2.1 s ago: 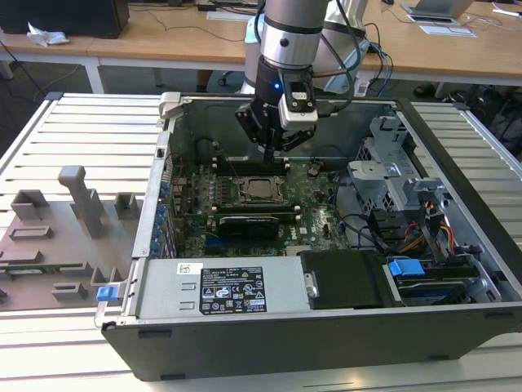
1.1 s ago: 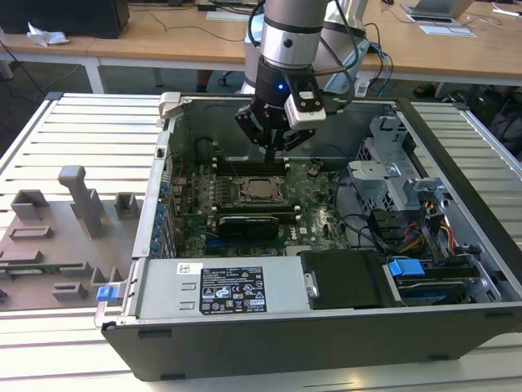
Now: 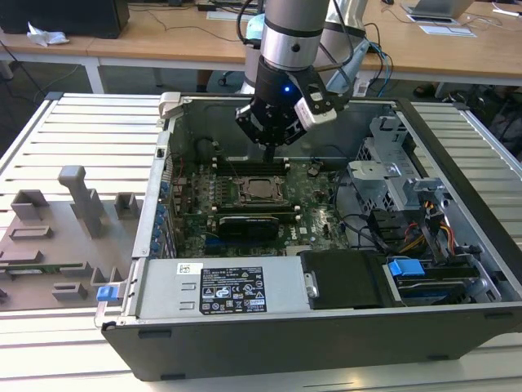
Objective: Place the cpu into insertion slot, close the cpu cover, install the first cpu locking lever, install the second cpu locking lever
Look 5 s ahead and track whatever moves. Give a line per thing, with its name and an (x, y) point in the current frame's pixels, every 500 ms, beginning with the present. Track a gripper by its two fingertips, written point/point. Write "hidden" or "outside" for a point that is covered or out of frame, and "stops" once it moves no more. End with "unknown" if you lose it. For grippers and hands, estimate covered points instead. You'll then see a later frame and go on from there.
gripper: (268, 160)/(268, 160) (268, 161)/(267, 161) (268, 160)/(267, 160) (266, 160)/(265, 160) (261, 160)/(260, 160) (253, 160)/(253, 160) (248, 160)/(247, 160) (242, 160)/(242, 160) (237, 160)/(236, 160) (228, 159)/(228, 159) (226, 158)/(225, 158)

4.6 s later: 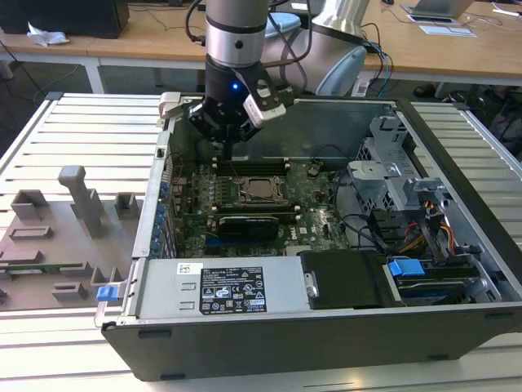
gripper: (228, 159)/(227, 159) (225, 158)/(225, 158) (224, 158)/(223, 158) (218, 158)/(218, 158) (218, 159)/(217, 159) (217, 159)/(217, 159) (217, 161)/(217, 161) (217, 162)/(217, 162) (217, 163)/(217, 163) (217, 160)/(217, 160) (217, 158)/(217, 158)

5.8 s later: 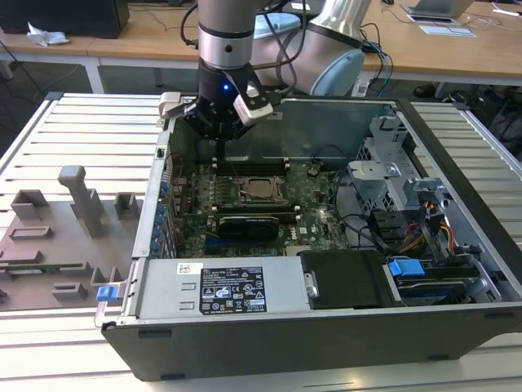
metal CPU locking lever: (233, 167) (234, 167) (237, 165) (243, 166) (256, 169) stops
gripper: (220, 155)/(220, 155) (224, 155)/(223, 155) (229, 155)/(228, 155) (236, 156)/(236, 156) (241, 156)/(241, 156) (246, 156)/(245, 156) (249, 156)/(249, 156) (253, 156)/(252, 156) (256, 156)/(256, 156) stops

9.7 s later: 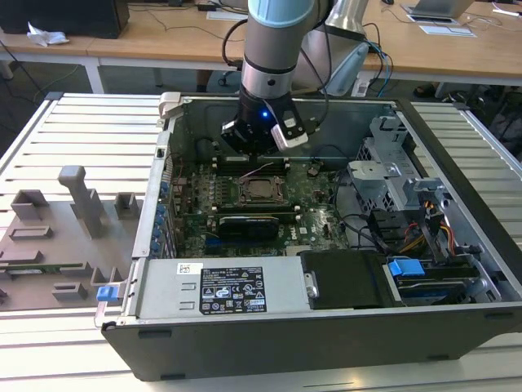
gripper: (252, 166)/(251, 166) (253, 167)/(253, 167) (256, 168)/(255, 168) (259, 169)/(259, 169) (263, 171)/(263, 171) (265, 173)/(264, 173) (265, 174)/(265, 174) stops

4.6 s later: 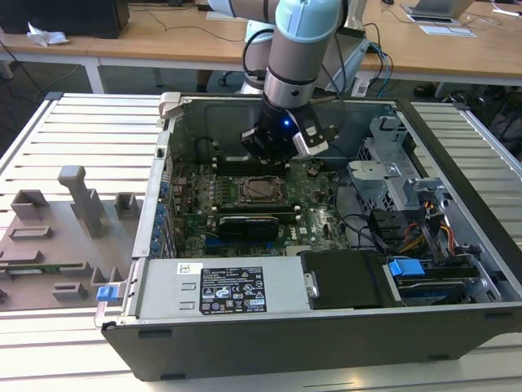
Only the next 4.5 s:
gripper: (268, 172)/(268, 172) (269, 177)/(269, 177) (269, 183)/(269, 183) (270, 188)/(270, 188) (270, 186)/(270, 186) (271, 182)/(270, 182) (271, 178)/(271, 178) (272, 175)/(271, 175) (272, 170)/(272, 170) (272, 169)/(272, 169)

